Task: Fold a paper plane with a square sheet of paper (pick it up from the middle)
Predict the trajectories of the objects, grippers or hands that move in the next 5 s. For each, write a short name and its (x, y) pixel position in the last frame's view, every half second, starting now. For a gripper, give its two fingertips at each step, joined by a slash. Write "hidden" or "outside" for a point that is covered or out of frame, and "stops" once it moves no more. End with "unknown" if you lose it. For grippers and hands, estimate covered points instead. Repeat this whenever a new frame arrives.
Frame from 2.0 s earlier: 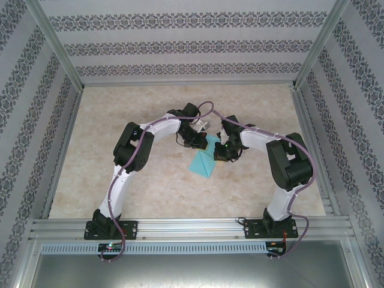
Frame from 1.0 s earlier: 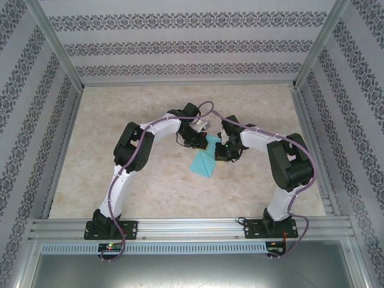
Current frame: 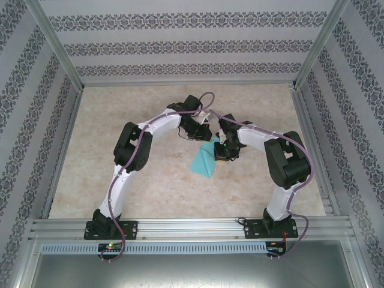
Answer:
robot's left gripper: (210, 141)/(210, 141) (204, 150)/(204, 150) (210, 155)/(210, 155) (208, 160)/(208, 160) stops
robot's right gripper: (217, 161)/(217, 161) (217, 160)/(217, 160) (217, 160)/(217, 160) (217, 160)/(217, 160) (217, 160)/(217, 160) (218, 156)/(219, 156) (208, 166)/(208, 166) (205, 170)/(205, 170) (204, 171)/(204, 171) (204, 175)/(204, 175) (207, 180)/(207, 180)

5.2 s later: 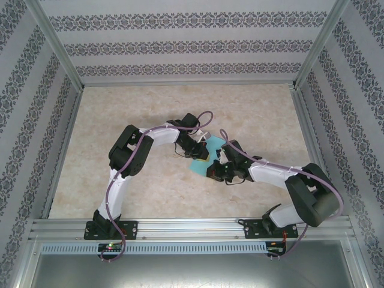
robot's left gripper: (207, 161)/(207, 161) (207, 160)/(207, 160) (205, 156)/(205, 156) (203, 151)/(203, 151) (197, 142)/(197, 142) (207, 156)/(207, 156) (206, 160)/(206, 160) (206, 159)/(206, 159) (206, 158)/(207, 158) (201, 149)/(207, 150) (191, 153)/(199, 152)
robot's right gripper: (207, 176)/(207, 176) (205, 172)/(205, 172) (205, 173)/(206, 173) (206, 173)/(206, 173) (205, 174)/(205, 174) (206, 174)/(206, 174) (207, 175)/(207, 175) (216, 177)/(216, 177) (215, 160)/(219, 161) (213, 155)/(217, 157) (207, 162)/(211, 163)

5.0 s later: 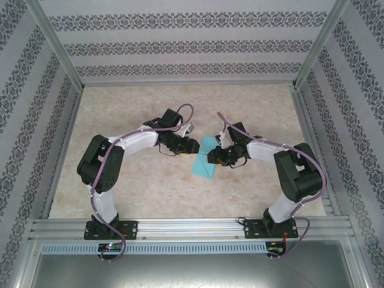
light blue folded paper: (206, 157) (204, 152) (201, 147) (199, 144) (196, 143) (198, 137) (199, 132) (201, 133) (202, 131) (204, 130) (205, 128)
robot's left gripper: (191, 153)/(199, 152) (183, 153)/(193, 151) (183, 144)/(193, 138) (190, 141)/(197, 133) (195, 137)/(199, 130) (197, 137)/(200, 132) (197, 137)/(199, 135) (198, 138)/(199, 137) (199, 138)/(199, 137) (201, 134)/(201, 134) (202, 133)/(202, 132)
robot's right gripper: (207, 162)/(211, 163) (206, 161)/(206, 161) (206, 146)/(206, 146) (202, 138)/(202, 138) (200, 138)/(200, 138) (199, 139)/(199, 139) (201, 139)/(201, 139) (202, 138)/(202, 139) (209, 137)/(213, 140) (204, 142)/(209, 146) (203, 140)/(205, 143)

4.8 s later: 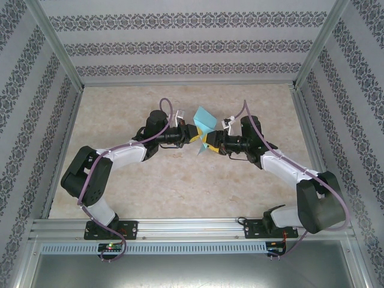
light blue folded paper: (205, 128) (205, 127) (207, 127) (220, 136) (218, 145) (211, 152) (206, 153) stops
robot's left gripper: (202, 134)/(202, 133) (202, 133)/(203, 132) (201, 135)/(203, 132) (190, 135)/(196, 129) (176, 142)/(183, 136) (169, 157)/(177, 151) (166, 162)/(175, 156) (174, 153)/(182, 148) (194, 147)/(198, 146) (197, 154)/(200, 154) (195, 156)/(198, 156)
robot's right gripper: (203, 140)/(206, 145) (204, 140)/(206, 142) (207, 142)/(207, 143) (225, 150)/(225, 150) (232, 155)/(232, 155) (210, 163)/(213, 162) (194, 170)/(201, 168) (204, 160)/(213, 160) (215, 161)/(224, 164) stops

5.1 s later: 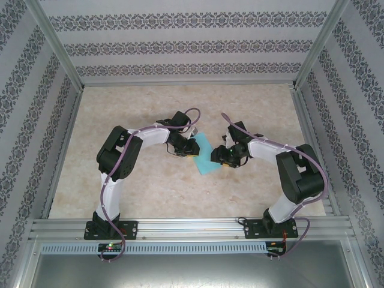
robot's right gripper: (212, 161)/(221, 163) (211, 158)/(220, 160) (209, 159)/(216, 162) (209, 157)/(215, 161) (211, 158)/(216, 162) (213, 158)/(216, 161) (215, 162)/(216, 162) (210, 160)/(210, 160) (205, 158)/(205, 158) stops

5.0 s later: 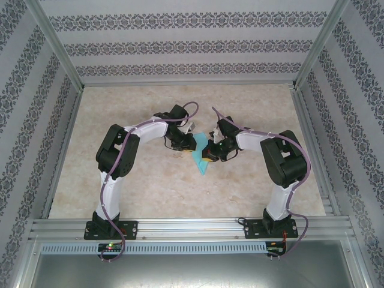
robot's left gripper: (192, 151)/(195, 151) (191, 152)/(194, 152) (191, 152)/(194, 152) (191, 152)/(194, 152) (191, 152)/(194, 152) (191, 152)/(194, 152) (192, 152)/(194, 152) (190, 152)/(193, 152) (190, 149)/(191, 149) (193, 151)/(193, 151) (199, 157)/(199, 157)

